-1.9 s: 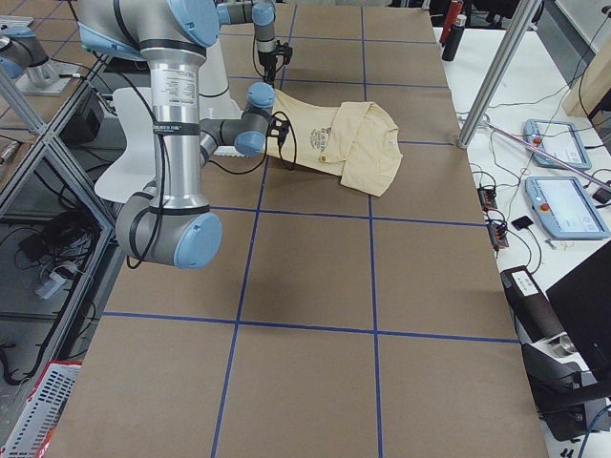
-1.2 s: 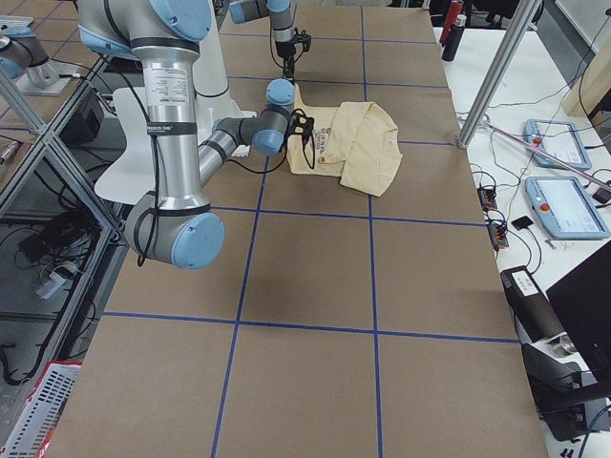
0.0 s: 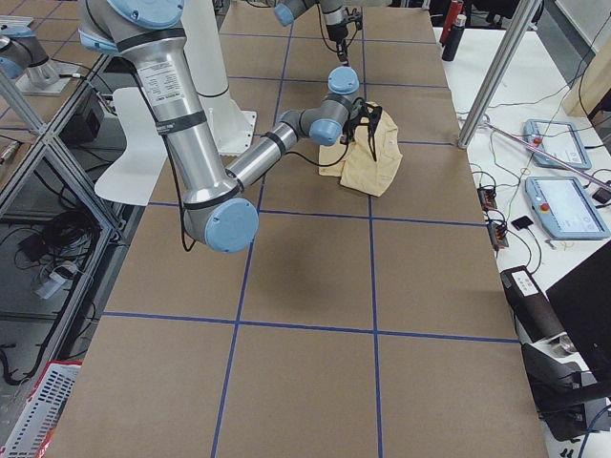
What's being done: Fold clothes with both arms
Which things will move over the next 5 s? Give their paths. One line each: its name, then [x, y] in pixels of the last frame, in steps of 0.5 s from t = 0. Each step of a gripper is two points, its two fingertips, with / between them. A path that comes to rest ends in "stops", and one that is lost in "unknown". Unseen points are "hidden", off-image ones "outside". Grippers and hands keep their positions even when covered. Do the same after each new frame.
robot's left gripper: [347, 69]/[347, 69] [354, 71]/[354, 71] [360, 79]/[360, 79] [373, 85]/[373, 85] [384, 90]/[384, 90] [384, 94]/[384, 94] [380, 98]/[380, 99] [377, 102]/[377, 102] [377, 101]/[377, 104] [378, 94]/[377, 104] [378, 88]/[377, 97]
robot's right gripper: [352, 140]/[352, 140] [367, 140]/[367, 141] [376, 143]/[376, 143] [381, 153]/[381, 153] [386, 158]/[386, 158] [387, 162]/[387, 162] [386, 165]/[386, 166] [385, 167]/[384, 167] [385, 165]/[385, 165] [388, 161]/[385, 174] [386, 153]/[381, 173]

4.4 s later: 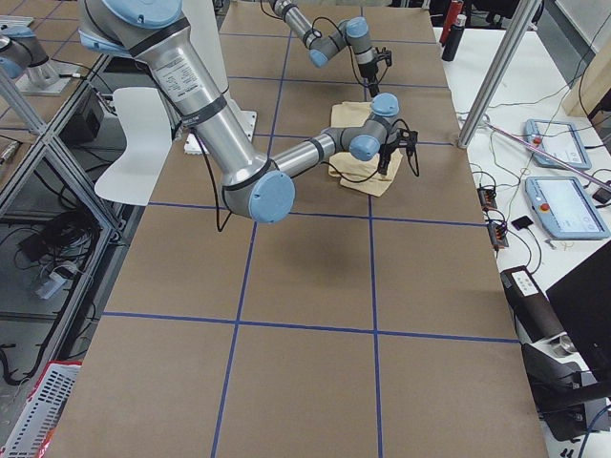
pale yellow T-shirt: [366, 147] [366, 147] [366, 147] [366, 147] [366, 147] [366, 147] [366, 147] [357, 146] [343, 144] [328, 142] [312, 139]
robot's left gripper: [378, 95]/[378, 104] [378, 89]/[378, 98] [374, 81]/[373, 89] [373, 77]/[372, 86] stops
robot's right gripper: [387, 162]/[384, 173] [387, 154]/[383, 173] [364, 154]/[357, 173] [346, 157]/[338, 175] [339, 159]/[331, 177] [336, 160]/[329, 176] [333, 166]/[331, 169] [330, 165]/[330, 166] [315, 152]/[315, 153] [284, 135]/[283, 136] [270, 126]/[269, 127]

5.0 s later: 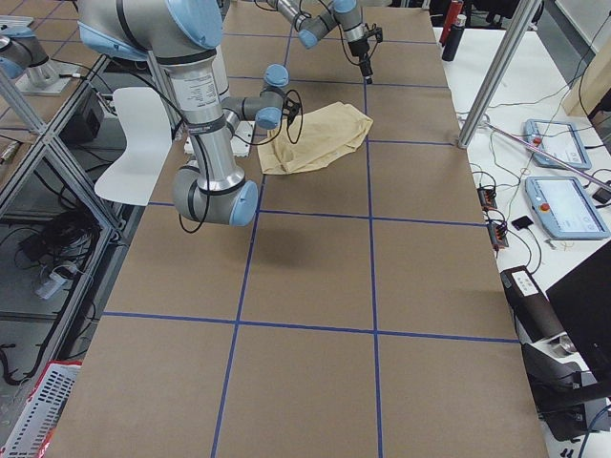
robot's left gripper: [371, 76]/[370, 84] [371, 76]/[370, 84] [367, 77]/[366, 84] [350, 90]/[350, 97] [341, 96]/[342, 103] [338, 99]/[339, 108] [337, 100]/[338, 109] [337, 101]/[338, 110] [337, 103]/[338, 110] stops
robot's right gripper: [270, 126]/[269, 127] [272, 120]/[267, 129] [300, 111]/[292, 130] [330, 105]/[323, 125] [337, 103]/[330, 124] stops

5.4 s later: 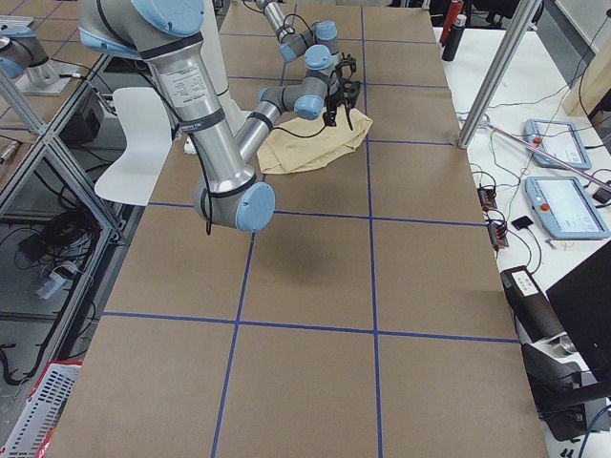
pale yellow T-shirt: [312, 139] [313, 139] [317, 137] [325, 133] [333, 132] [341, 131] [348, 131] stops
robot's left gripper: [339, 105]/[339, 107] [341, 104]/[341, 104] [348, 102]/[348, 103] [366, 103]/[366, 104] [382, 107]/[382, 107] [396, 111]/[396, 111] [402, 110]/[403, 110] [410, 92]/[415, 99] [404, 79]/[407, 87] [391, 68]/[393, 75] [388, 65]/[389, 72]
robot's right gripper: [342, 105]/[335, 125] [343, 105]/[336, 126] [345, 106]/[337, 127] [346, 108]/[339, 129] [349, 111]/[341, 131] [350, 112]/[342, 133] [351, 114]/[343, 135] [351, 116]/[343, 137] [345, 118]/[338, 137] [328, 117]/[325, 134] [315, 121]/[317, 135]

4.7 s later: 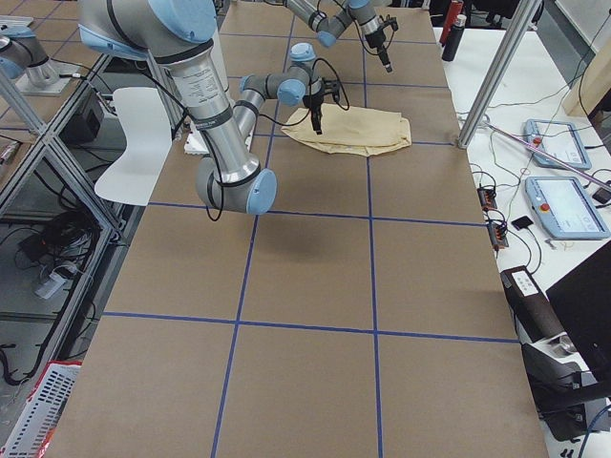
robot's right gripper: [320, 118]/[320, 134] [313, 125]/[315, 138] [307, 131]/[310, 143] [305, 137]/[308, 148] [306, 141]/[310, 152] [307, 146]/[311, 157] [309, 145]/[313, 156] [317, 136]/[323, 147] [331, 132]/[337, 144] [334, 135]/[340, 145] [336, 139]/[341, 147]

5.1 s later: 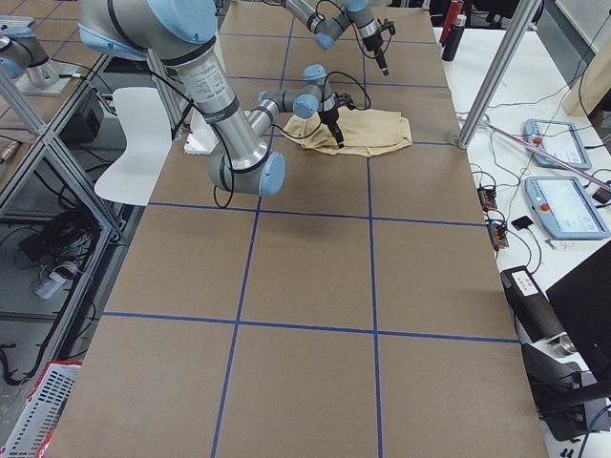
robot's right gripper: [337, 140]/[342, 148] [339, 141]/[344, 149] [343, 142]/[348, 150] [343, 143]/[349, 151] [343, 145]/[348, 153] [345, 148]/[351, 156] [348, 151]/[354, 158] [351, 151]/[356, 158] [354, 157]/[359, 164] [362, 164]/[368, 172] [372, 147]/[379, 156]

